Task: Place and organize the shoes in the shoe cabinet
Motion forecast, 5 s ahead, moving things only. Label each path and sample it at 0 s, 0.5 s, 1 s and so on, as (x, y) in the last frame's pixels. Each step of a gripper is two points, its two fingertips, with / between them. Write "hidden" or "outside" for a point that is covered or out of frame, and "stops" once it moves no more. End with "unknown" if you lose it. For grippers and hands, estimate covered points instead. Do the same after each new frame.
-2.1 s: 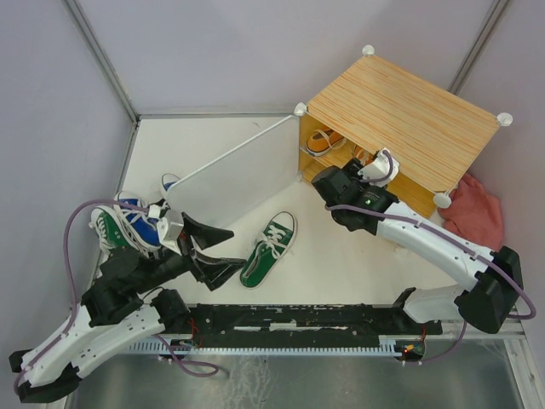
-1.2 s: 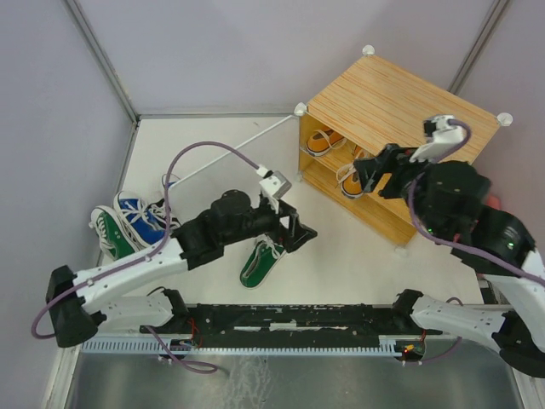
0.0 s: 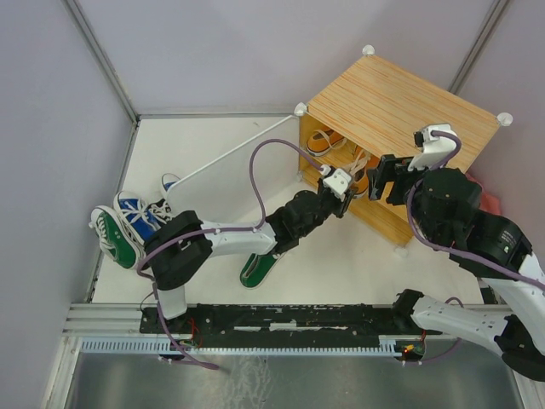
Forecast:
orange sneaker: (365, 170) (367, 169) (364, 165) (356, 158) stops
robot's left gripper: (351, 183)/(358, 188) (351, 177)/(365, 188) (357, 180)/(357, 180) (340, 160)/(341, 160) (340, 159)/(341, 159) (331, 154)/(332, 154) (332, 157)/(332, 157) (323, 142)/(341, 152) (315, 145)/(341, 164) (332, 158)/(348, 178) (343, 162)/(343, 162)
robot's right gripper: (369, 168)/(403, 165) (372, 171)/(406, 167) (372, 173)/(406, 170) (379, 174)/(413, 171) (380, 174)/(415, 171) (381, 175)/(416, 173) (383, 177)/(418, 175) (387, 178)/(422, 177) (386, 179)/(421, 177) (387, 180)/(422, 178) (390, 182)/(425, 180)

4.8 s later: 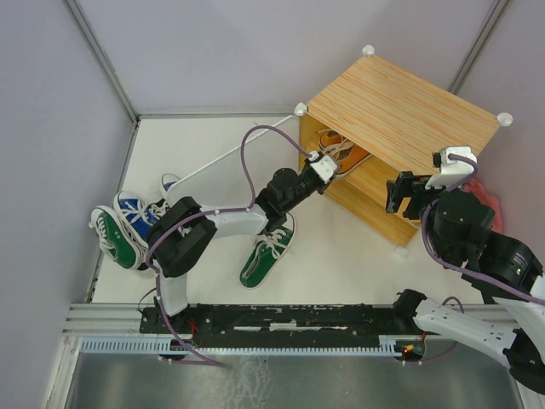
robot's left gripper: (337, 160)/(343, 167) (344, 157)/(344, 157) (343, 152)/(343, 152) (324, 146)/(345, 161) (310, 163)/(334, 184) (254, 177)/(275, 195) (192, 126)/(231, 130) (133, 126)/(164, 109) (91, 215)/(108, 185) (95, 249)/(103, 218) (108, 260)/(114, 233)
robot's right gripper: (388, 180)/(423, 179) (390, 182)/(425, 180) (390, 183)/(426, 181) (390, 183)/(426, 181) (384, 187)/(422, 182) (358, 195)/(393, 184) (330, 196)/(362, 182) (315, 207)/(343, 191) (309, 217)/(335, 201) (313, 221)/(338, 205) (320, 222)/(346, 207)

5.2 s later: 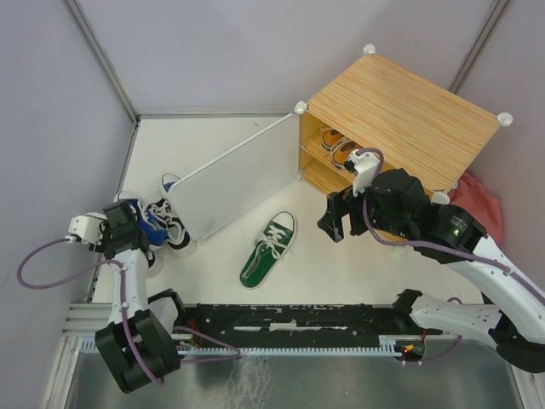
green sneaker: (115, 236) (111, 213) (114, 146) (163, 82) (275, 125) (300, 199) (318, 233) (330, 257) stops
robot's left gripper: (115, 246)/(117, 236) (121, 229)/(121, 229) (109, 145)/(109, 145) (166, 89)/(166, 89) (271, 130)/(271, 130) (295, 202)/(295, 202) (315, 254)/(315, 254) (326, 259)/(330, 261) (325, 240)/(351, 258) (269, 205)/(301, 222) (210, 112)/(253, 118)
robot's right gripper: (319, 222)/(345, 208) (326, 223)/(352, 209) (325, 217)/(351, 204) (332, 178)/(363, 165) (365, 169)/(402, 159) (385, 165)/(425, 158) (381, 171)/(420, 163) (377, 181)/(416, 172) (377, 185)/(418, 175) (370, 186)/(409, 175) (354, 181)/(392, 168)

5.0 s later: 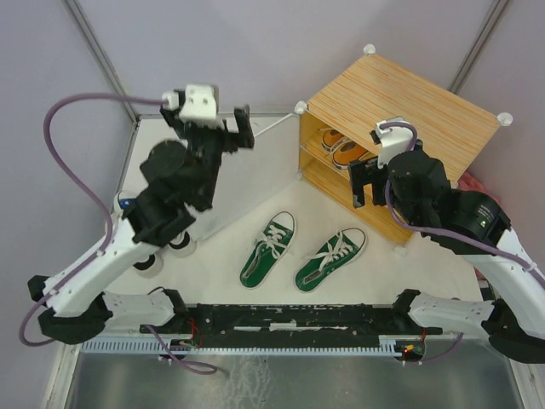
blue sneaker: hidden hidden hidden hidden hidden hidden (174, 156) (183, 140) (234, 190) (278, 242) (296, 256)
robot's left gripper: (206, 104)/(249, 107) (120, 130)/(148, 114) (151, 191)/(172, 175) (149, 189)/(168, 172) (161, 183)/(170, 175) (157, 178)/(162, 174) (107, 116)/(114, 111) (100, 68)/(108, 63) (216, 117)/(219, 119) (315, 179)/(320, 183) (293, 187)/(317, 201)
robot's right gripper: (353, 181)/(390, 168) (343, 188)/(378, 173) (333, 197)/(366, 181) (333, 197)/(366, 182) (334, 198)/(367, 183) (339, 198)/(372, 183) (336, 200)/(368, 186) (319, 196)/(351, 181) (378, 158)/(420, 150) (374, 169)/(415, 159) (380, 179)/(421, 169)

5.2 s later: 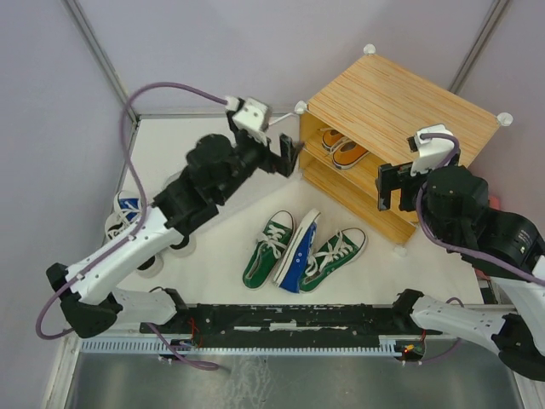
blue sneaker: (140, 220) (140, 220) (140, 220) (140, 220) (153, 207) (190, 173) (227, 138) (264, 174) (291, 241) stops
robot's left gripper: (269, 125)/(301, 142) (124, 143)/(156, 128) (107, 221)/(124, 196) (115, 225)/(128, 200) (127, 218)/(133, 208) (115, 164)/(118, 161) (128, 69)/(131, 68) (307, 173)/(310, 174) (289, 203)/(306, 210) (223, 101)/(261, 108) (134, 181)/(158, 167)
robot's right gripper: (377, 179)/(418, 169) (367, 184)/(406, 172) (357, 190)/(394, 177) (360, 192)/(397, 181) (360, 197)/(396, 186) (368, 198)/(404, 188) (356, 200)/(391, 188) (357, 193)/(393, 183) (363, 193)/(400, 183) (353, 191)/(389, 180) (345, 193)/(380, 180)

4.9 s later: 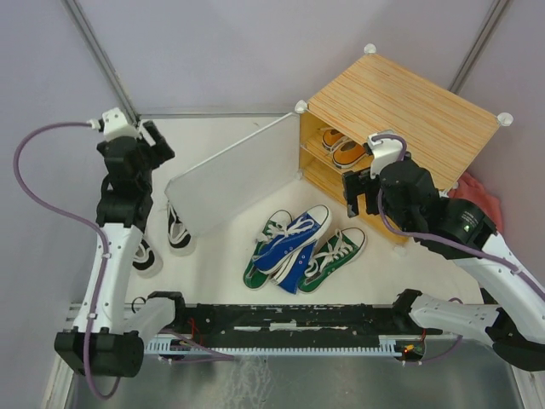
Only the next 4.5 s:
black sneaker: (179, 224) (176, 224) (175, 224) (154, 162) (133, 99) (167, 88) (250, 141) (309, 199) (338, 207) (364, 191)
white translucent cabinet door: (237, 174) (238, 174) (238, 174) (235, 168) (232, 163) (230, 159) stops
robot's left gripper: (134, 151)/(162, 138) (156, 227)/(175, 215) (168, 234)/(178, 227) (162, 225)/(162, 225) (106, 142)/(106, 142) (165, 108)/(165, 108) (274, 147)/(274, 147) (281, 202)/(281, 202) (305, 218)/(305, 218) (340, 192)/(340, 192)
robot's right gripper: (346, 192)/(381, 180) (343, 198)/(377, 185) (349, 196)/(384, 184) (345, 200)/(378, 186) (313, 197)/(342, 182) (364, 158)/(404, 148) (393, 134)/(438, 129) (409, 131)/(457, 128) (409, 130)/(457, 127) (415, 133)/(464, 130)

